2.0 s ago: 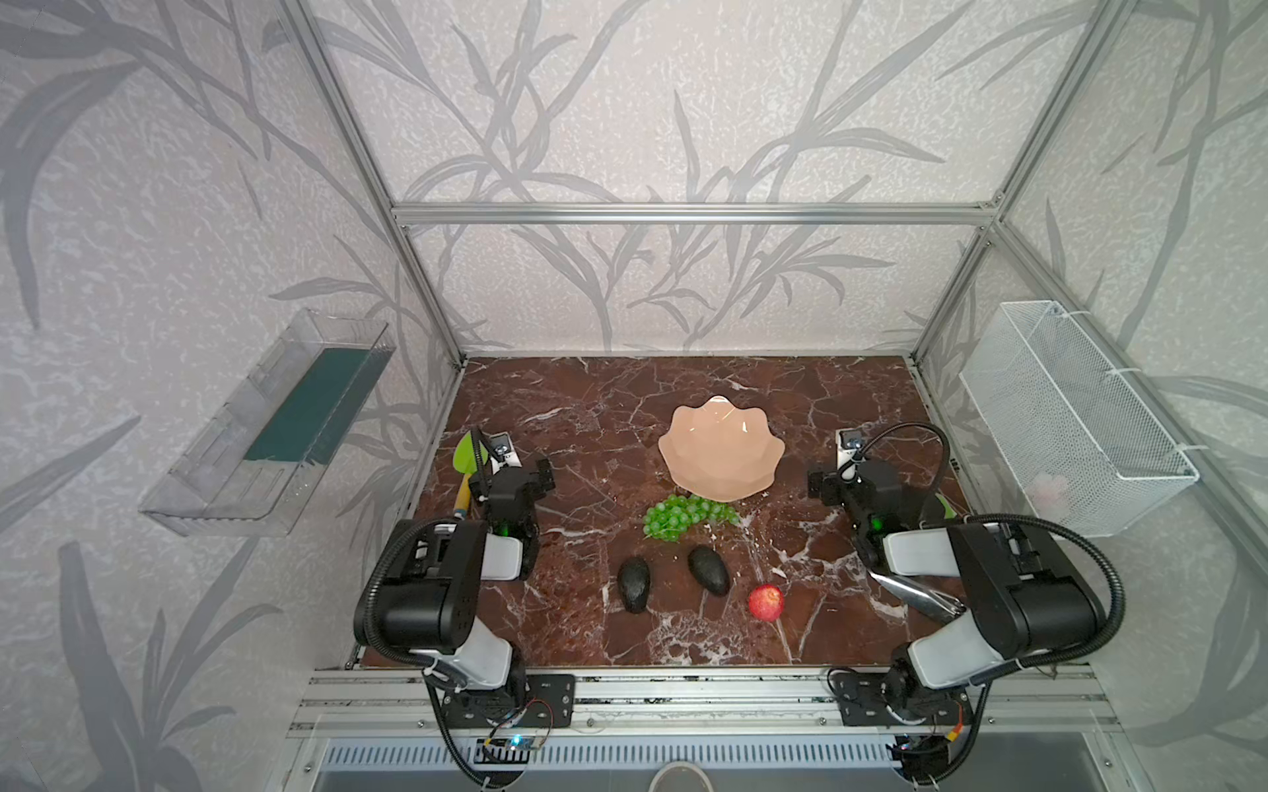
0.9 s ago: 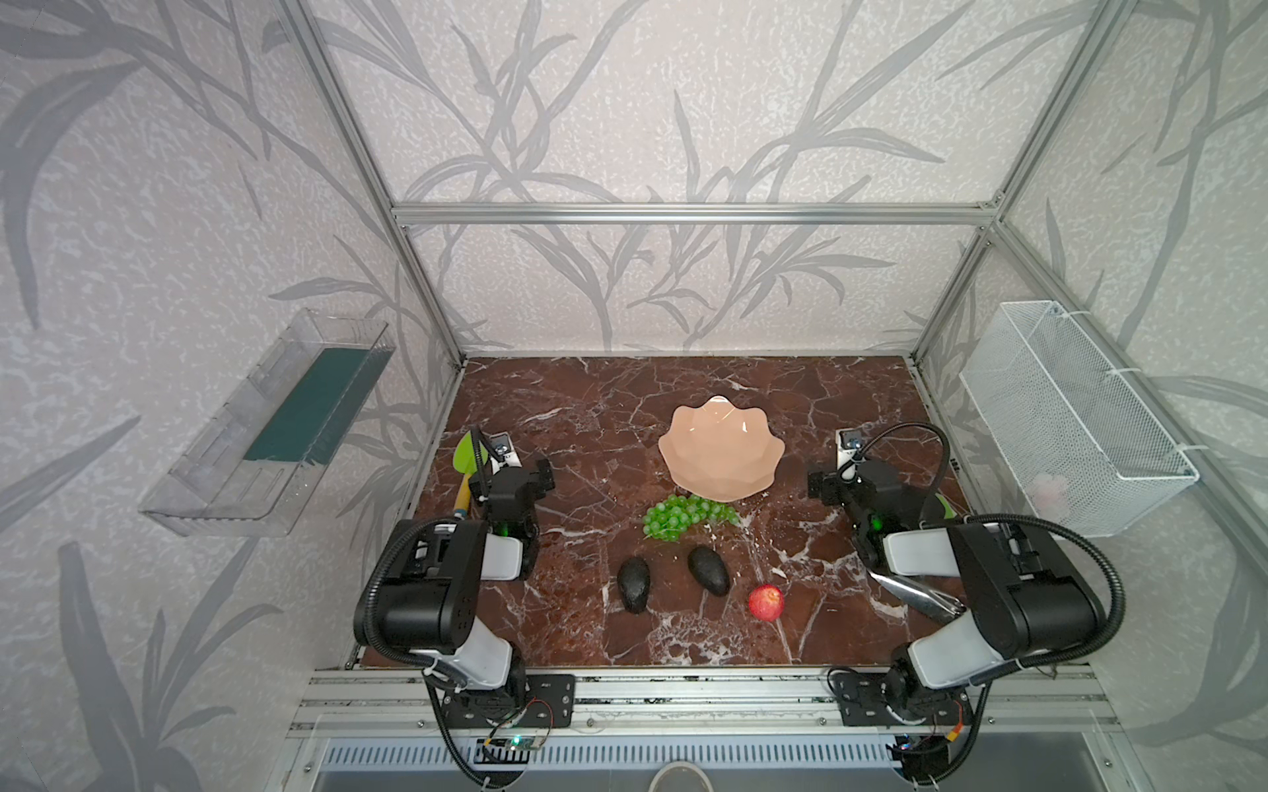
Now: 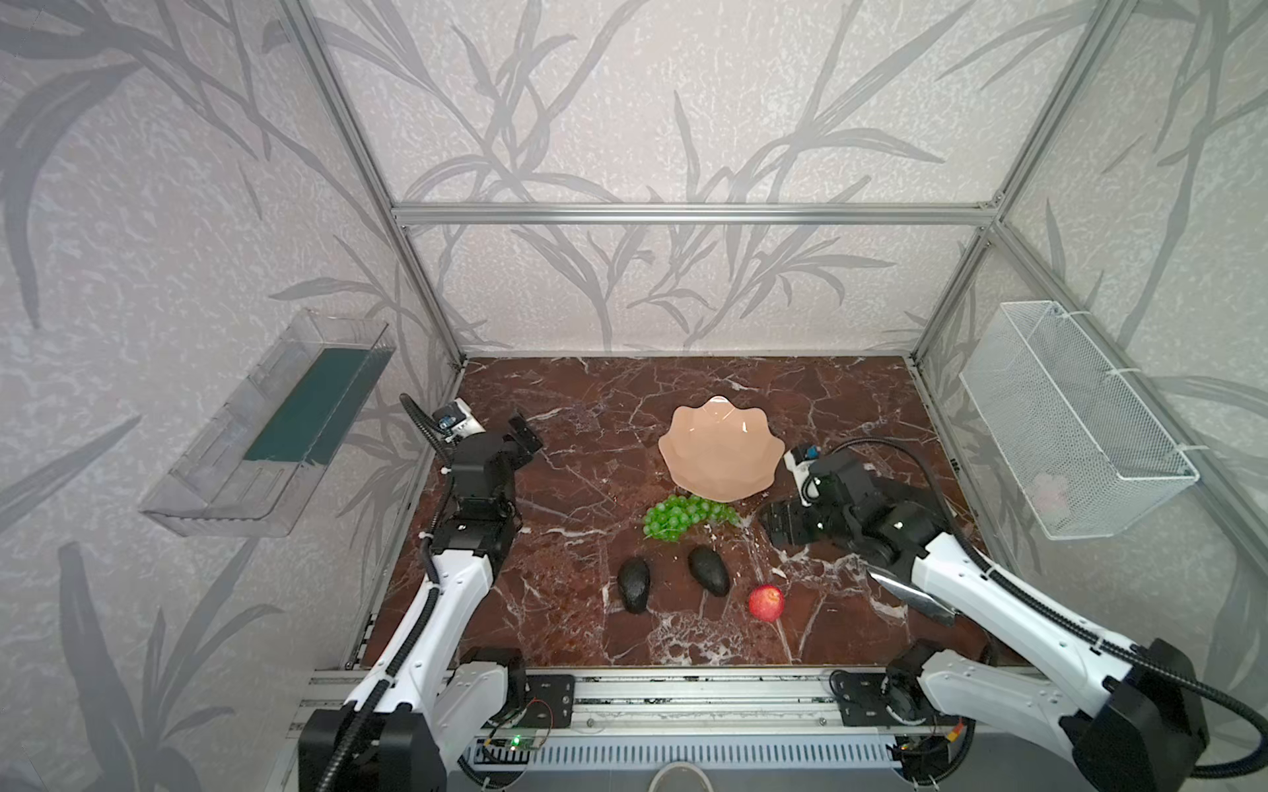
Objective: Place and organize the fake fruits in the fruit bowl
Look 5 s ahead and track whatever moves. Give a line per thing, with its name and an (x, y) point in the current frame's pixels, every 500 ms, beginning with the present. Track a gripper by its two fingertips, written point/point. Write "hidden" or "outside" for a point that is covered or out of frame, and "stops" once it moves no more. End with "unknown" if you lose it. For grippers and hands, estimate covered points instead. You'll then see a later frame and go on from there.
red apple: (765, 602) (765, 602) hidden hidden hidden (709, 455) stops
robot's left gripper: (471, 438)/(517, 411) (479, 445)/(524, 418) (480, 447)/(524, 420) (480, 455)/(524, 427) (477, 471)/(522, 441) (486, 485)/(529, 455) (519, 506)/(556, 481) (557, 518)/(600, 505) (581, 529)/(627, 522) (601, 558)/(648, 554) (613, 576)/(649, 574)
robot's right gripper: (759, 514)/(803, 506) (748, 594)/(792, 587) (758, 593)/(785, 589) (754, 465)/(781, 460) (702, 438)/(724, 430) (693, 450)/(721, 439) (702, 409)/(747, 398) (697, 412)/(741, 402) (744, 438)/(794, 427) (754, 449)/(804, 439) (754, 456)/(805, 446)

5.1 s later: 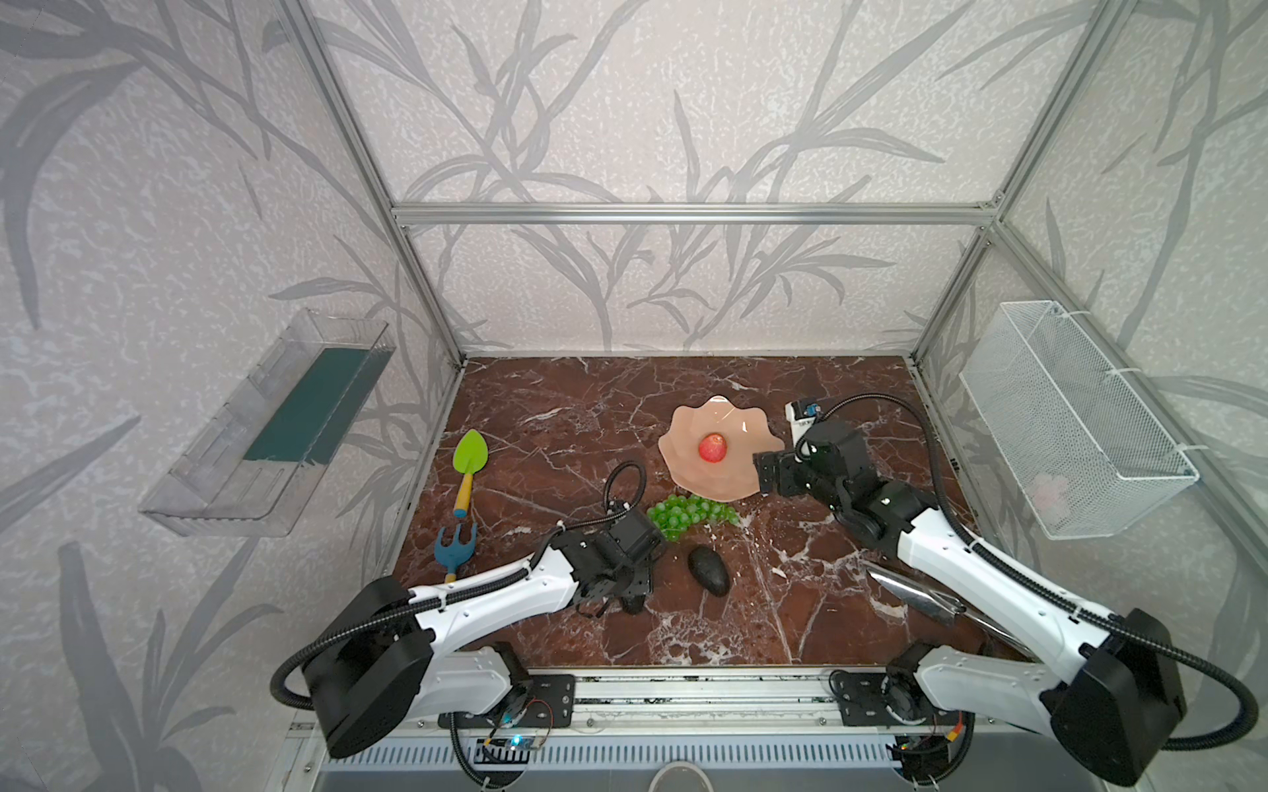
dark avocado: (634, 584) (656, 527) (709, 453) (737, 459) (738, 463) (734, 463) (733, 463) (733, 463) (733, 463) hidden (735, 463)
dark avocado: (709, 570) (709, 570) (709, 570) (709, 570) (709, 570) (709, 570) (709, 570) (709, 570) (716, 562) (715, 483) (695, 463)
robot's left gripper: (616, 576)/(648, 574) (637, 518)/(667, 519) (707, 433)/(733, 437) (732, 443)/(756, 450) (727, 450)/(756, 459) (698, 416)/(735, 421) (551, 451)/(599, 439) (522, 459)/(572, 441) (517, 464)/(566, 444) (510, 464)/(560, 443) (510, 474)/(559, 453)
robot's right gripper: (754, 456)/(805, 447) (761, 459)/(811, 450) (793, 479)/(847, 475) (794, 488)/(848, 486) (791, 493)/(843, 490) (766, 508)/(814, 497) (692, 564)/(732, 539) (688, 565)/(711, 551) (698, 560)/(719, 547) (700, 461)/(723, 449) (679, 459)/(697, 446)

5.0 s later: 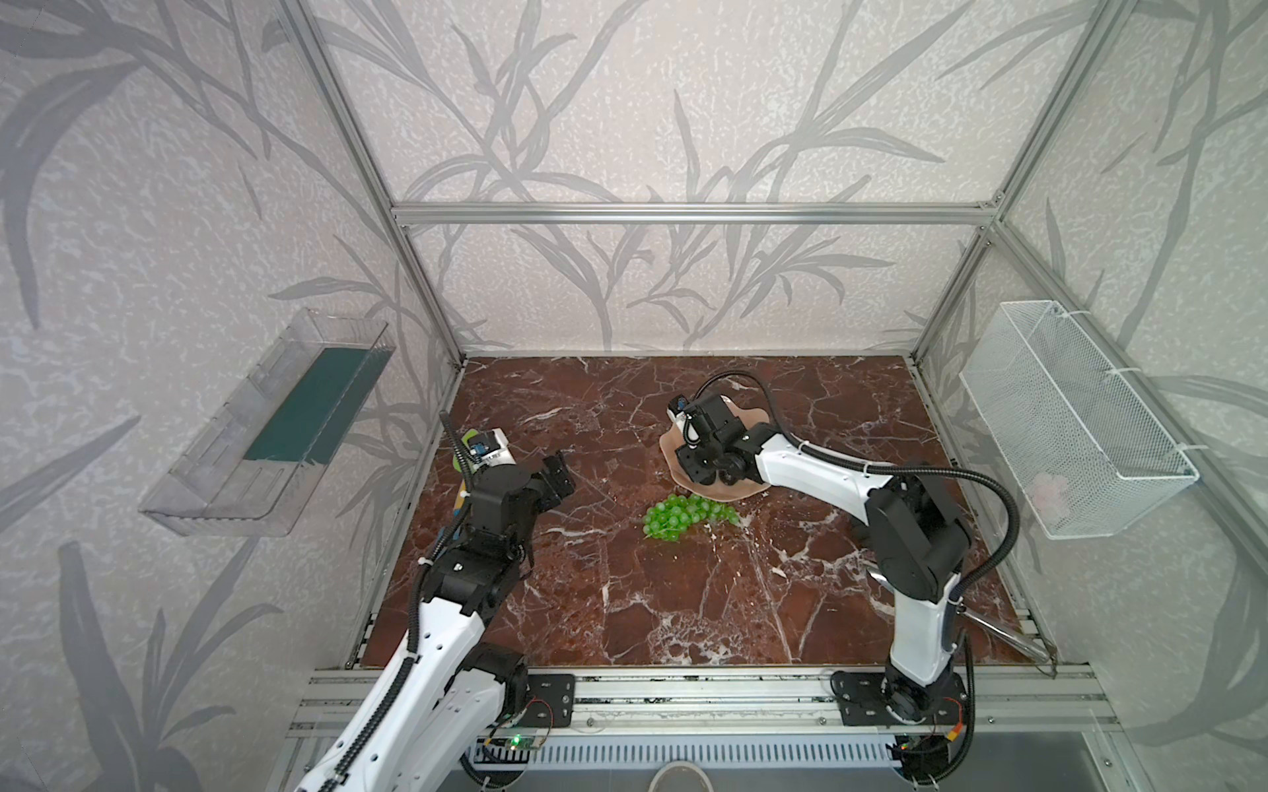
green grape bunch: (688, 515) (688, 515) (688, 515) (688, 515) (689, 514) (691, 512) (688, 512) (678, 517) (689, 473) (713, 450) (719, 462)
robot's left gripper: (510, 474)/(559, 453) (538, 470)/(582, 455) (597, 460)/(637, 468) (628, 485)/(663, 511) (656, 499)/(683, 530) (667, 499)/(692, 528) (669, 506)/(683, 521) (669, 520)/(673, 524) (674, 482)/(678, 487) (722, 433)/(726, 438) (708, 428)/(738, 456)
robot's right gripper: (679, 459)/(697, 446) (681, 448)/(715, 428) (768, 457)/(817, 445) (777, 464)/(824, 458) (777, 470)/(822, 464) (778, 468)/(823, 463) (779, 468)/(824, 463) (780, 467)/(825, 463) (777, 466)/(822, 463) (791, 462)/(836, 459) (795, 466)/(841, 464)

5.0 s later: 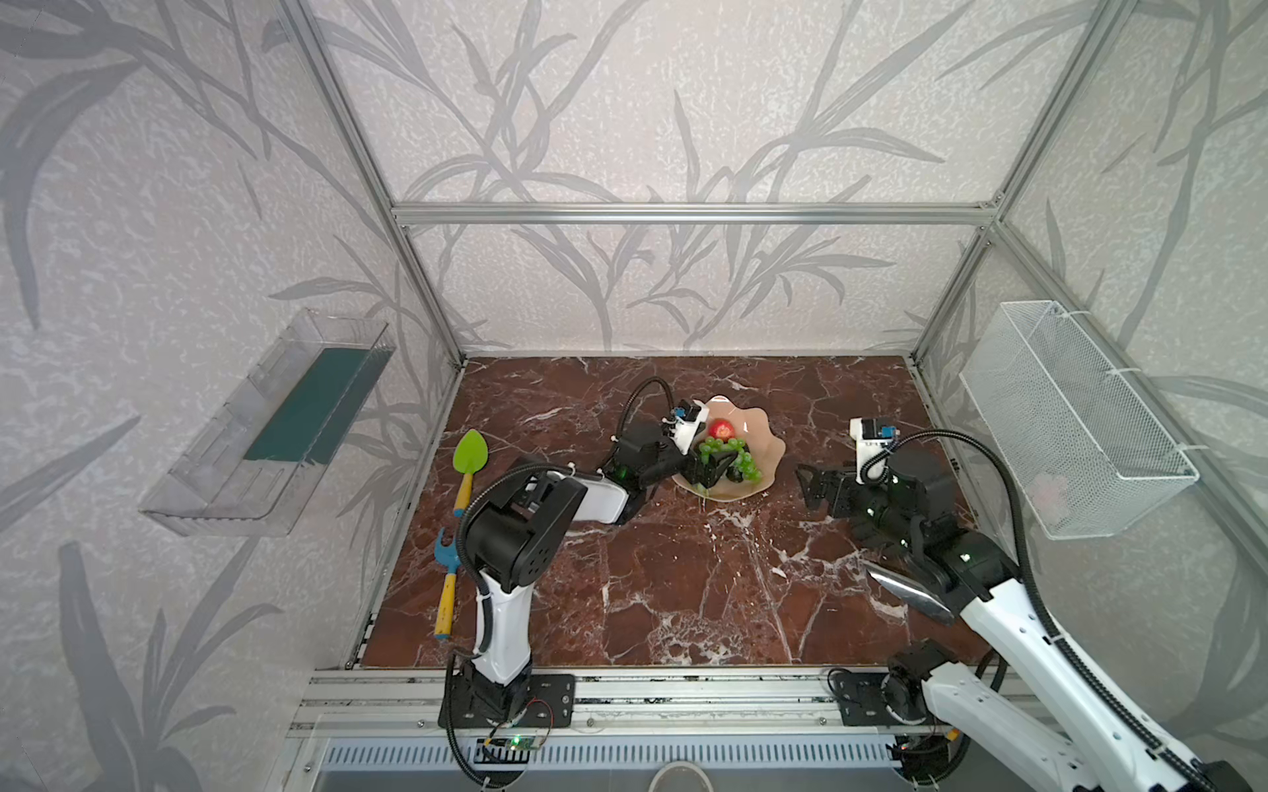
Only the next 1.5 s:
robot's left gripper: (707, 426)/(738, 455) (642, 382)/(691, 406) (485, 483)/(539, 473) (488, 482)/(538, 471)
robot's right gripper: (796, 466)/(841, 464) (797, 464)/(847, 461) (830, 476)/(883, 477) (814, 468)/(864, 463)

